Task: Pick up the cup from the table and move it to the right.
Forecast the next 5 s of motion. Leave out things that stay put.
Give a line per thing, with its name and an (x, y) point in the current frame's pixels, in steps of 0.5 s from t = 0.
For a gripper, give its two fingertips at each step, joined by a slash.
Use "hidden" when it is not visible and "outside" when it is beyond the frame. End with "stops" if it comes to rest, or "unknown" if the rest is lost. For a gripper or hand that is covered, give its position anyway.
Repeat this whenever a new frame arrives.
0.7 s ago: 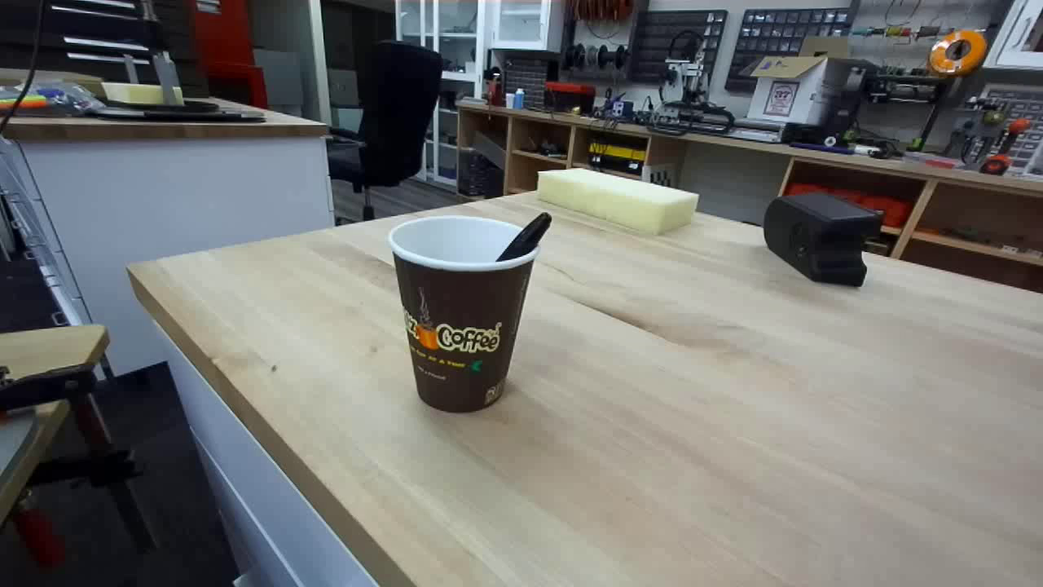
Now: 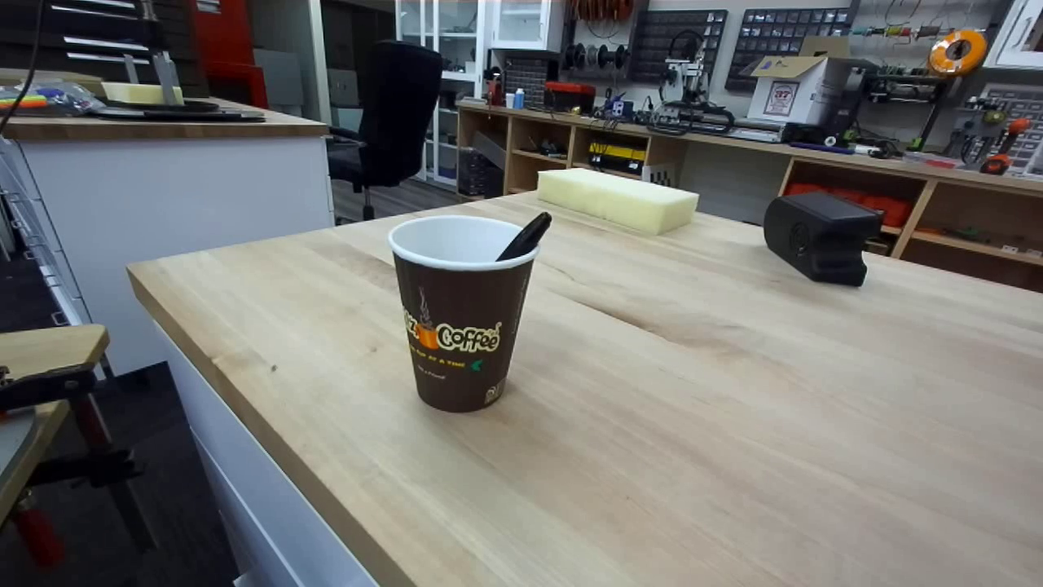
brown paper coffee cup: (463, 313) (463, 313) (463, 313) (463, 313) (463, 313) (463, 313) (463, 313) (463, 313) (463, 313) (472, 311) (489, 283)
black pen: (489, 298) (489, 298) (489, 298) (489, 298) (489, 298) (489, 298) (489, 298) (489, 298) (489, 298) (499, 302) (518, 267)
black robot gripper: outside outside outside outside outside (386, 126)/(345, 80) (405, 197)/(364, 141) (441, 245)/(398, 188) (460, 276)/(423, 227) (450, 271)/(436, 254) (460, 234)/(452, 227)

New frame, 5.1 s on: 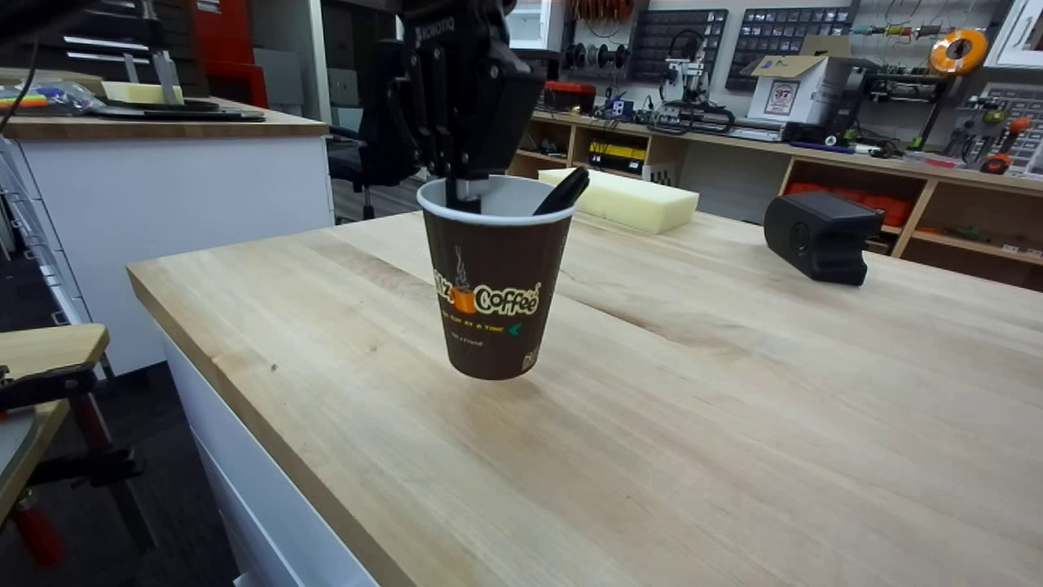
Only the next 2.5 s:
brown paper coffee cup: (494, 274) (496, 235) (496, 204) stops
black pen: (523, 254) (520, 217) (515, 188) (503, 205) stops
black robot gripper: (464, 222)/(456, 217) (464, 184)/(455, 181) (465, 155)/(456, 154) (469, 173)/(459, 171) (482, 170)/(462, 168) (497, 165)/(466, 161)

